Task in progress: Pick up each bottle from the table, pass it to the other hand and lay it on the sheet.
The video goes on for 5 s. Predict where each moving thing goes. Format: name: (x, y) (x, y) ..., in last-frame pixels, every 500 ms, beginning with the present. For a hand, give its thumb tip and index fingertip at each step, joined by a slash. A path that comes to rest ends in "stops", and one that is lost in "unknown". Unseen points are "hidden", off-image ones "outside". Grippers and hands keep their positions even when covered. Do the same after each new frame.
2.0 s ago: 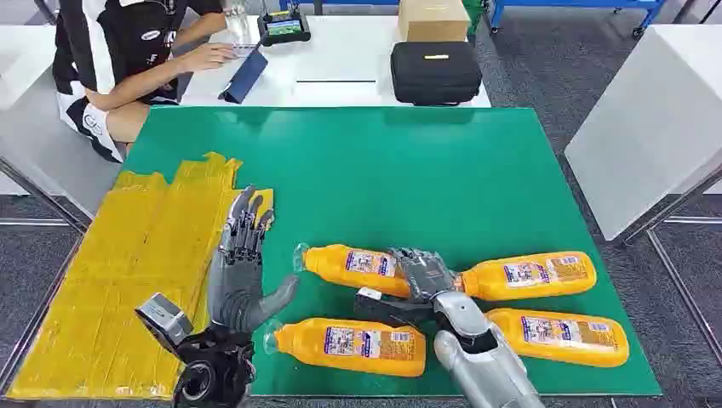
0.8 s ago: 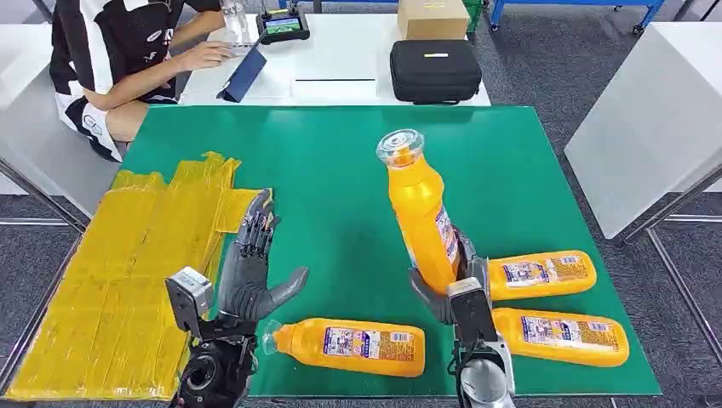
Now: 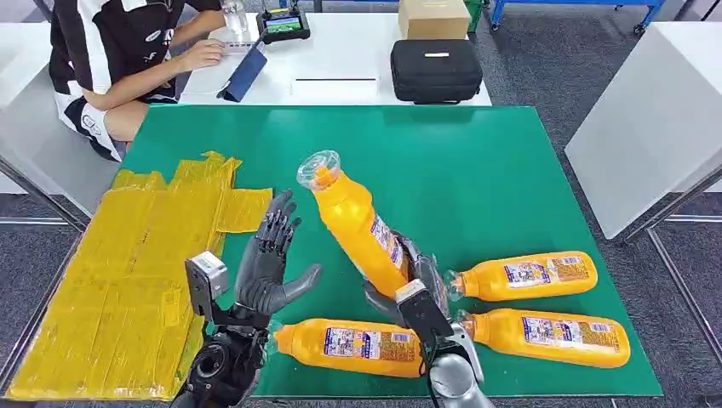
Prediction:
orange detergent bottle: (358, 229) (311, 241) (314, 239) (314, 239) (314, 239) (211, 190) (189, 196) (194, 219) (199, 241) stops
left robot hand: (320, 267)/(298, 218) (317, 258)/(309, 189) (306, 242)/(314, 189) (307, 240)/(310, 195) (309, 237)/(305, 202) (247, 193)/(205, 149) (232, 201)/(200, 158) (233, 225)/(223, 187) (235, 248)/(247, 215) (249, 249)/(261, 217) (267, 256)/(270, 209)
right robot hand: (365, 284)/(394, 232) (328, 299)/(350, 240) (328, 295)/(351, 240) (329, 297)/(349, 239) (330, 299)/(348, 238) (363, 289)/(414, 210) (374, 291)/(431, 207) (378, 297)/(430, 212) (381, 303)/(430, 216) (364, 321)/(395, 235) (351, 335)/(367, 259)

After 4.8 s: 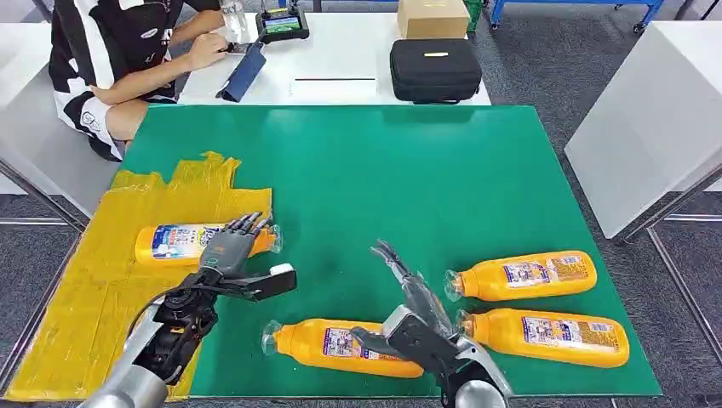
orange detergent bottle: (204, 242) (204, 242) (204, 243) (203, 245) (211, 195) (233, 111) (250, 95) stops
orange detergent bottle: (350, 345) (348, 341) (345, 338) (341, 337) (341, 336) (347, 331) (357, 325) (368, 323) (381, 317) (408, 274) (415, 249)
left robot hand: (257, 250)/(270, 219) (281, 266)/(270, 194) (291, 275)/(267, 178) (287, 276)/(260, 173) (283, 275)/(254, 170) (282, 276)/(251, 171) (279, 276)/(248, 172) (275, 274)/(243, 172) (271, 272)/(238, 171) (274, 272)/(239, 174) (282, 271)/(251, 176)
right robot hand: (353, 331)/(375, 247) (347, 342)/(356, 278) (343, 349)/(345, 297) (340, 352)/(342, 301) (338, 351)/(338, 301) (343, 347)/(342, 294) (353, 342)/(352, 292) (365, 342)/(363, 294) (379, 338)/(378, 293) (397, 293)/(421, 255) (400, 269)/(437, 232)
human hand (person's right) on the left: (222, 51)/(229, 43) (220, 51)/(226, 43) (188, 78)/(194, 81) (168, 154)/(168, 170) (201, 175)/(207, 193) (220, 109)/(245, 128) (233, 80)/(248, 84) (223, 54)/(231, 45) (224, 56)/(232, 48) (223, 53)/(230, 46) (222, 51)/(229, 44)

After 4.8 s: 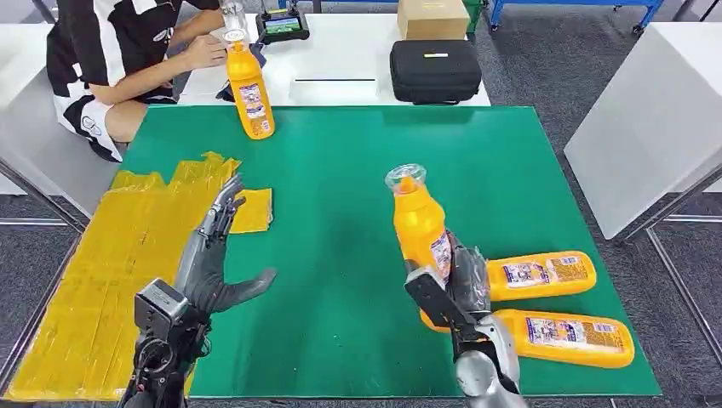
orange detergent bottle: (424, 248) (400, 250) (376, 252) (352, 255) (333, 247) (319, 246) (316, 252) (319, 258) (318, 262) (302, 256) (263, 232)
left robot hand: (275, 272)/(240, 176) (292, 269)/(266, 176) (308, 267)/(291, 177) (325, 265)/(317, 177) (331, 262)/(320, 179) (322, 249)/(315, 178) (316, 244)/(314, 210) (316, 242)/(315, 217) (313, 242)/(311, 218) (303, 235)/(297, 213) (273, 213)/(258, 193)
right robot hand: (408, 266)/(447, 232) (387, 274)/(421, 231) (366, 283)/(396, 229) (345, 291)/(370, 228) (328, 283)/(346, 216) (315, 277)/(328, 214) (311, 285)/(323, 223) (319, 289)/(337, 222) (339, 277)/(373, 203) (357, 273)/(396, 198) (364, 277)/(404, 198)

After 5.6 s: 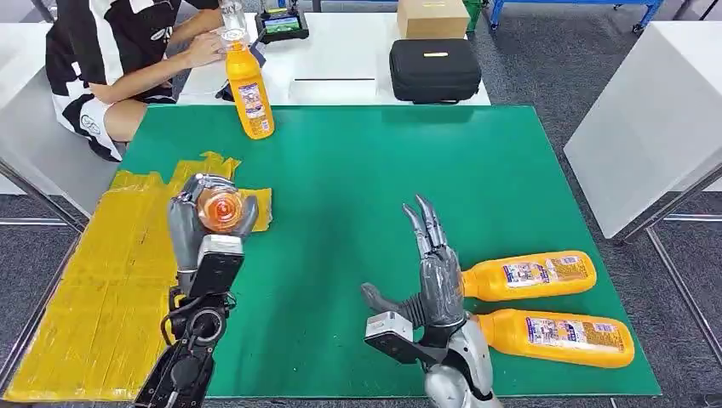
orange detergent bottle: (219, 212) (216, 226) (220, 239) (201, 251) (189, 251) (179, 247) (190, 249) (198, 248) (162, 190) (158, 118) (205, 92)
left robot hand: (253, 198)/(232, 183) (268, 218)/(260, 194) (274, 239)/(281, 207) (260, 256)/(266, 228) (251, 254)/(253, 223) (250, 246)/(240, 210) (279, 241)/(258, 201) (287, 228)/(271, 185) (285, 228)/(272, 176) (297, 239)/(274, 177) (308, 245)/(276, 179)
right robot hand: (364, 286)/(404, 205) (366, 285)/(406, 205) (368, 283)/(408, 204) (363, 281)/(403, 202) (359, 281)/(397, 204) (354, 283)/(388, 207) (359, 280)/(394, 207) (377, 282)/(413, 211) (433, 299)/(461, 233) (503, 298)/(528, 236) (542, 280)/(572, 221)
human hand (person's right) on the left: (221, 47)/(229, 39) (220, 47)/(228, 38) (219, 46)/(226, 37) (219, 44)/(226, 34) (220, 47)/(227, 39) (222, 51)/(230, 44) (184, 85)/(192, 92) (177, 177)/(175, 198) (164, 170)/(154, 202) (162, 110)/(162, 142) (201, 84)/(214, 92)

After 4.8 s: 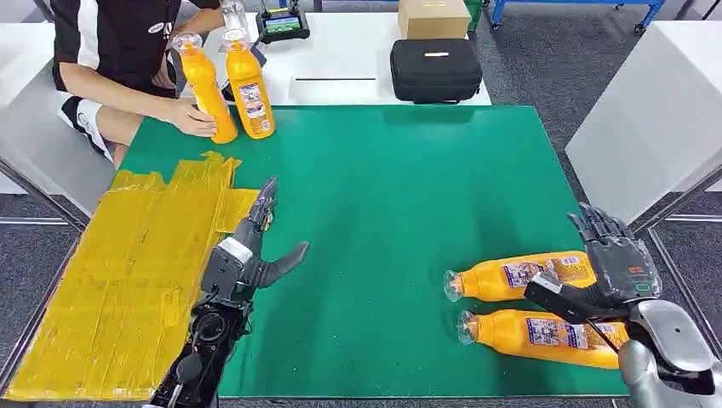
orange detergent bottle: (525, 276) (525, 276) (520, 267) (515, 257) (507, 245) (503, 242) (498, 239) (474, 216) (473, 187) (414, 180) (383, 198)
left robot hand: (307, 243)/(275, 178) (309, 247)/(278, 181) (310, 250)/(279, 186) (312, 253)/(280, 190) (312, 255)/(281, 191) (312, 256)/(280, 192) (312, 255)/(282, 192) (312, 252)/(280, 187) (324, 250)/(297, 183) (342, 250)/(327, 175) (341, 247)/(326, 180)
right robot hand: (539, 276)/(570, 214) (546, 286)/(575, 231) (537, 285)/(555, 234) (528, 281)/(537, 235) (520, 268)/(527, 231) (516, 265)/(525, 231) (509, 263)/(521, 231) (479, 250)/(502, 218) (463, 214)/(501, 204) (410, 211)/(446, 200) (379, 232)/(413, 212)
human hand (person's right) on the left: (199, 104)/(215, 121) (204, 54)/(212, 48) (213, 53)/(221, 47) (220, 52)/(228, 46) (221, 53)/(229, 48) (222, 54)/(230, 49) (222, 54)/(230, 48) (220, 48)/(228, 41) stops

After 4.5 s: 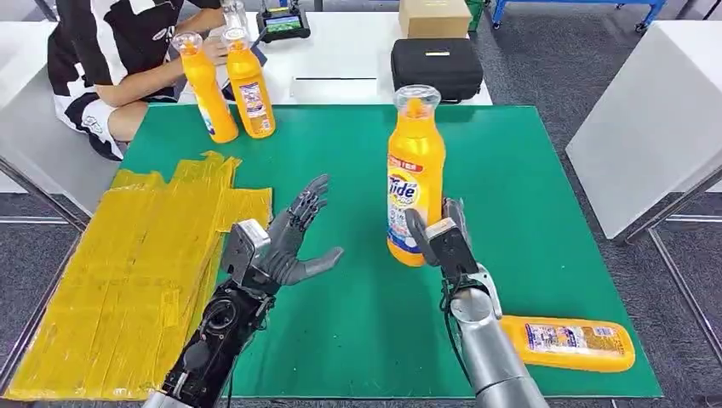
orange detergent bottle: (414, 180) (383, 198) (352, 216) (322, 234) (321, 235) (305, 225) (242, 197) (192, 207) (179, 214) (189, 220) (199, 226)
left robot hand: (342, 250)/(327, 175) (341, 247)/(326, 180) (340, 244)/(326, 186) (338, 241)/(325, 192) (338, 240)/(334, 196) (325, 231)/(308, 185) (273, 208)/(240, 168) (239, 208)/(234, 171) (229, 213)/(235, 178) (235, 221)/(242, 186) (240, 228)/(249, 195)
right robot hand: (410, 211)/(446, 200) (379, 232)/(413, 212) (349, 254)/(381, 225) (319, 275)/(349, 238) (319, 277)/(348, 240) (329, 277)/(357, 232) (373, 281)/(401, 207) (408, 283)/(441, 204) (422, 281)/(458, 201) (423, 276)/(460, 197) (424, 271)/(462, 194)

